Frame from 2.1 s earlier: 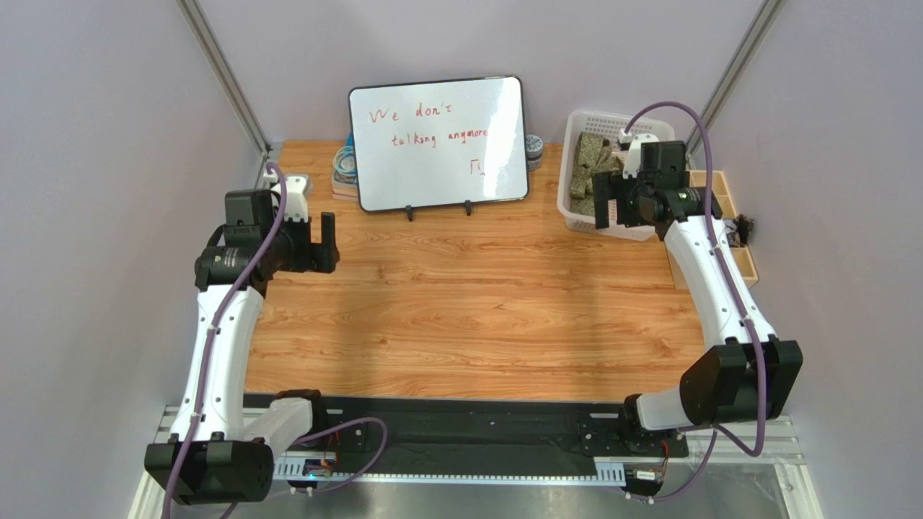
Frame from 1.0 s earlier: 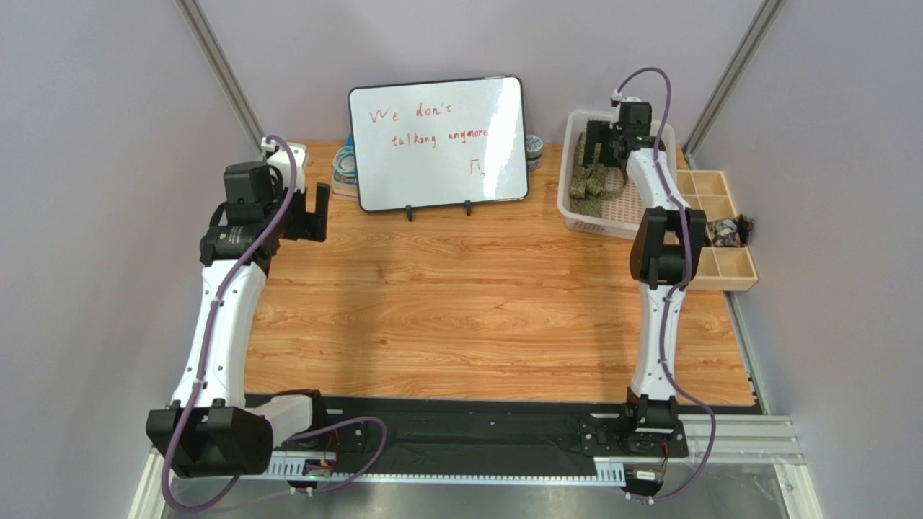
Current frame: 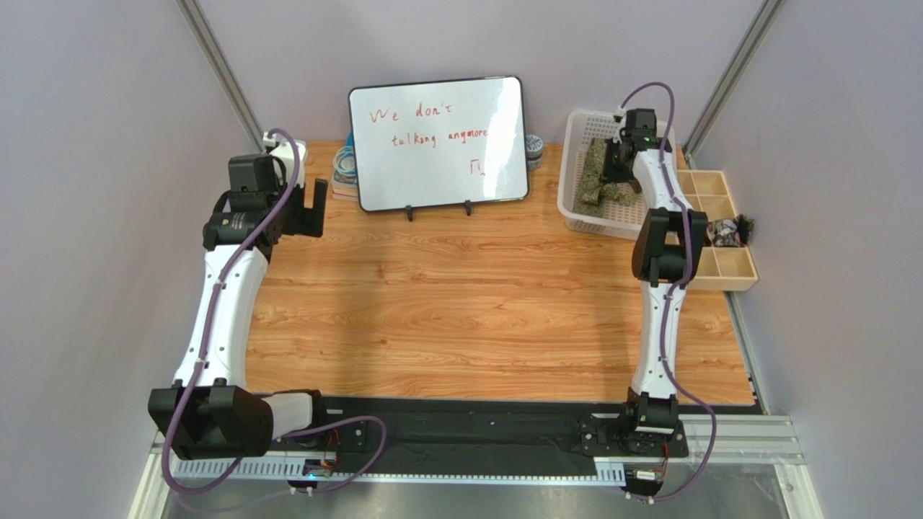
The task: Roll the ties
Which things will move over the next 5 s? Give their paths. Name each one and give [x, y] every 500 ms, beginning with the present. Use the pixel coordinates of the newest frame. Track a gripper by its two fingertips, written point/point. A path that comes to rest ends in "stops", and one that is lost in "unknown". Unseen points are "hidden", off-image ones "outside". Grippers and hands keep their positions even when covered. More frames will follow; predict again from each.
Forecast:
green patterned tie: [598, 177] [598, 126] [524, 199] [472, 293] [447, 327] [446, 329] [446, 329] [438, 330] [428, 333] [411, 334] [413, 334]
robot's left gripper: [273, 212]/[317, 218] [269, 214]/[315, 220] [271, 223]/[319, 231] [289, 249]/[333, 262] [317, 261]/[355, 279] [383, 286]/[401, 311] [399, 295]/[413, 311] [373, 286]/[373, 286] [286, 299]/[286, 299] [263, 287]/[282, 304] [287, 293]/[308, 307]
robot's right gripper: [607, 181]/[607, 181] [607, 108]/[607, 108] [522, 182]/[522, 182] [466, 284]/[466, 283] [473, 288]/[481, 260] [498, 309]/[511, 292] [484, 299]/[495, 287] [507, 323]/[507, 323] [520, 312]/[525, 307] [492, 339]/[499, 328] [477, 359]/[487, 351]

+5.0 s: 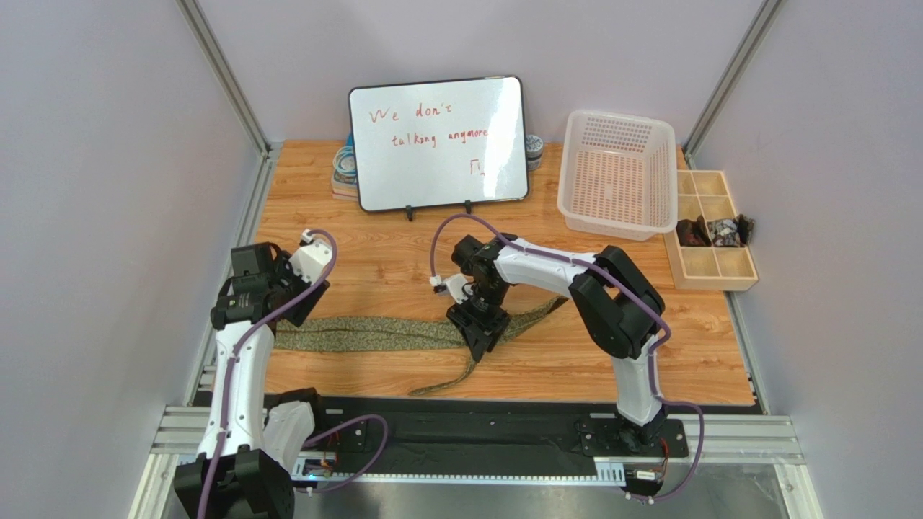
green patterned tie: [411, 334] [432, 327] [437, 321] [437, 321] [435, 319] [445, 322] [488, 331] [502, 338] [497, 336] [502, 338] [524, 343]
robot's left gripper: [285, 290]/[307, 306] [306, 334]/[311, 338] [301, 325]/[304, 328] [301, 325]/[304, 328] [301, 324]/[306, 329] [304, 301]/[318, 315] [342, 303]/[348, 316] [390, 293]/[391, 311] [395, 303]/[395, 306] [371, 303]/[371, 303] [354, 326]/[354, 326]
robot's right gripper: [477, 360]/[487, 352] [493, 335]/[498, 332] [506, 307]/[520, 297] [512, 334]/[525, 319] [531, 279]/[539, 271] [550, 310]/[552, 307] [626, 343]/[626, 343] [642, 350]/[642, 350] stops

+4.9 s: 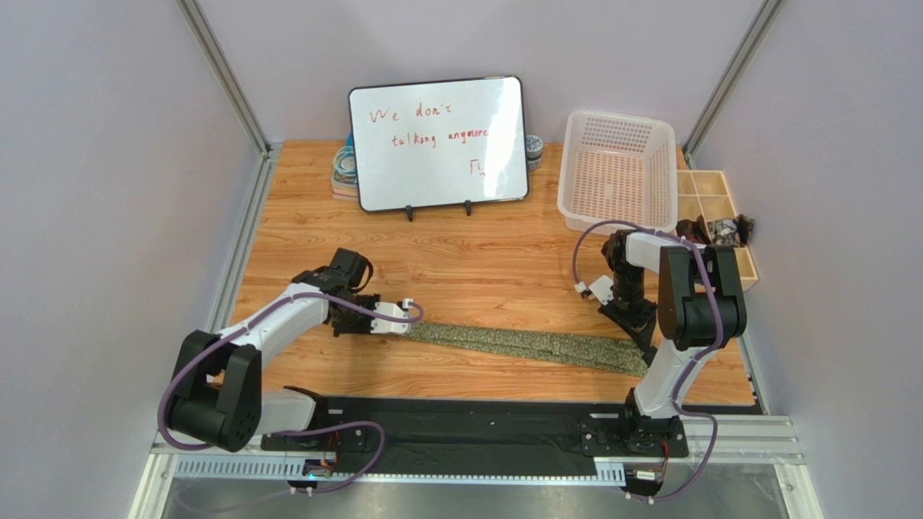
green patterned tie: [525, 343] [522, 343] [515, 340] [512, 339] [557, 340] [587, 336] stops
robot's left gripper: [357, 327]/[357, 327] [346, 321]/[346, 325] [349, 286]/[353, 318] [326, 249]/[355, 278] [341, 238]/[372, 264] [394, 286]/[397, 313] [392, 303]/[391, 319] [389, 304]/[387, 320] [412, 285]/[412, 301] [398, 306]/[397, 319] [393, 309]/[393, 318]
robot's right gripper: [644, 349]/[644, 349] [645, 347]/[645, 347] [615, 327]/[632, 306] [572, 346]/[580, 328] [637, 351]/[642, 343] [636, 326]/[651, 302] [596, 273]/[623, 251] [579, 270]/[609, 240] [534, 331]/[546, 300] [541, 336]/[547, 316] [548, 335]/[552, 318]

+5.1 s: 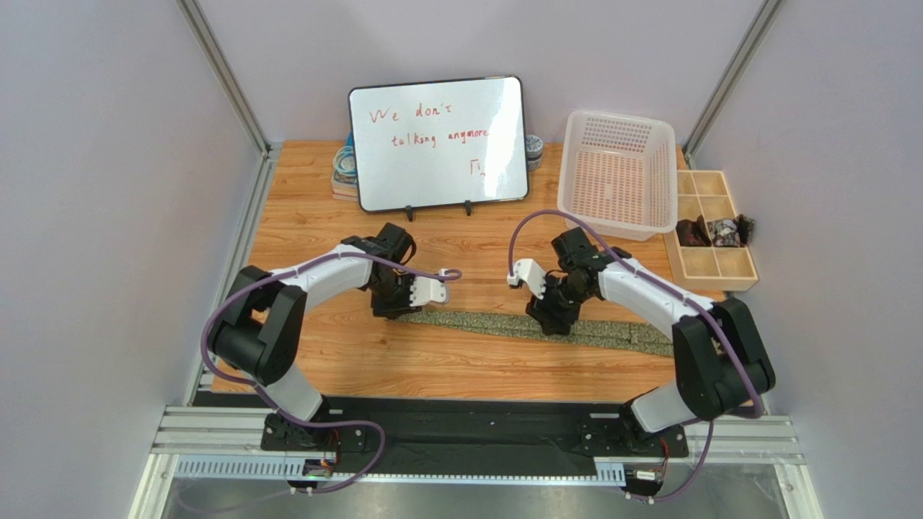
robot's left gripper: [393, 310]/[393, 318] [385, 280]/[394, 298] [377, 291]/[397, 300] [371, 296]/[395, 294] [367, 309]/[390, 302] [378, 310]/[397, 304] [382, 310]/[398, 305] [385, 308]/[399, 303] [396, 309]/[400, 308] [411, 310]/[411, 310] [408, 309]/[408, 309]
robot's right gripper: [545, 334]/[549, 316] [492, 299]/[496, 297] [484, 322]/[502, 298] [521, 343]/[527, 315] [526, 337]/[530, 320] [492, 315]/[500, 301] [433, 307]/[433, 307] [424, 316]/[424, 316] [422, 315]/[422, 315] [427, 314]/[427, 314] [452, 313]/[452, 313]

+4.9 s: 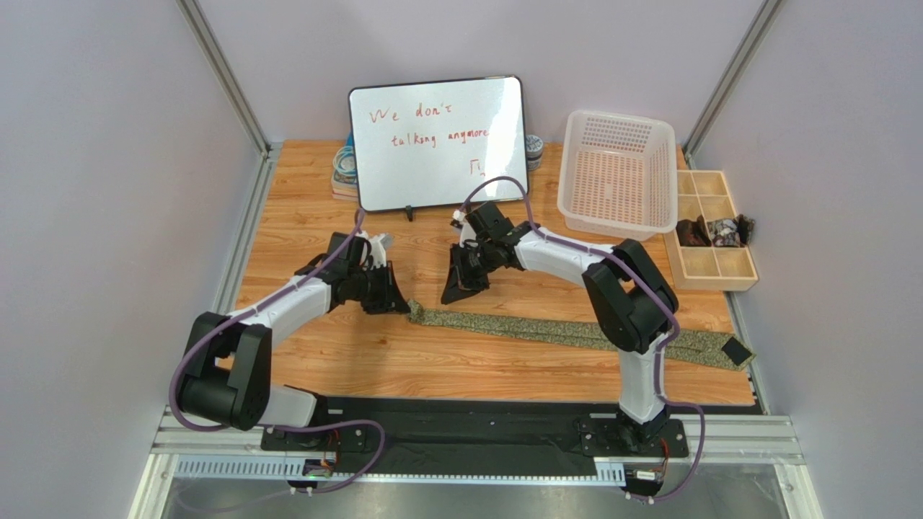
robot's right gripper: [443, 303]/[443, 303] [456, 323]/[456, 323] [449, 320]/[449, 320] [433, 310]/[439, 313] [428, 315]/[434, 317] [432, 317]/[433, 318] [432, 317]/[433, 318] [431, 317]/[433, 318] [431, 317]/[434, 318] [433, 307]/[443, 311] [435, 314]/[441, 316]

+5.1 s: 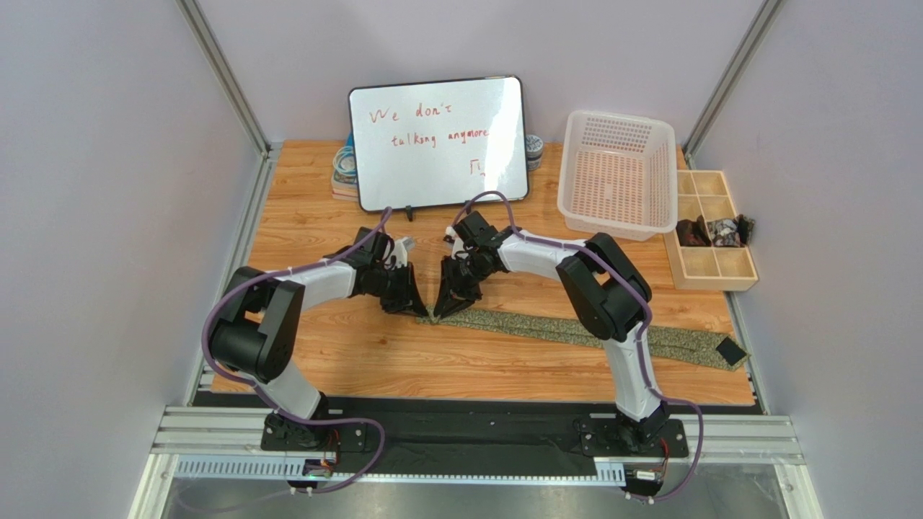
green patterned tie: [598, 334] [599, 334] [602, 334] [612, 336] [630, 336] [636, 336] [637, 336] [640, 336] [645, 333] [651, 329] [656, 325]
robot's left gripper: [426, 314]/[426, 314] [407, 295]/[421, 300] [406, 299]/[406, 320] [440, 303]/[440, 335] [456, 325]/[462, 354] [470, 327]/[474, 349] [474, 337]/[474, 342] [489, 332]/[490, 338] [495, 333]/[495, 338] [504, 330]/[504, 333] [509, 326]/[510, 330]
robot's right gripper: [437, 315]/[441, 315] [444, 315]/[444, 315] [444, 317]/[444, 317] [467, 329]/[467, 329] [489, 337]/[489, 337] [493, 340]/[493, 340] [491, 340]/[491, 340] [490, 337]/[490, 337] [494, 335]/[496, 335] [506, 324]/[516, 327] [513, 317]/[525, 320]

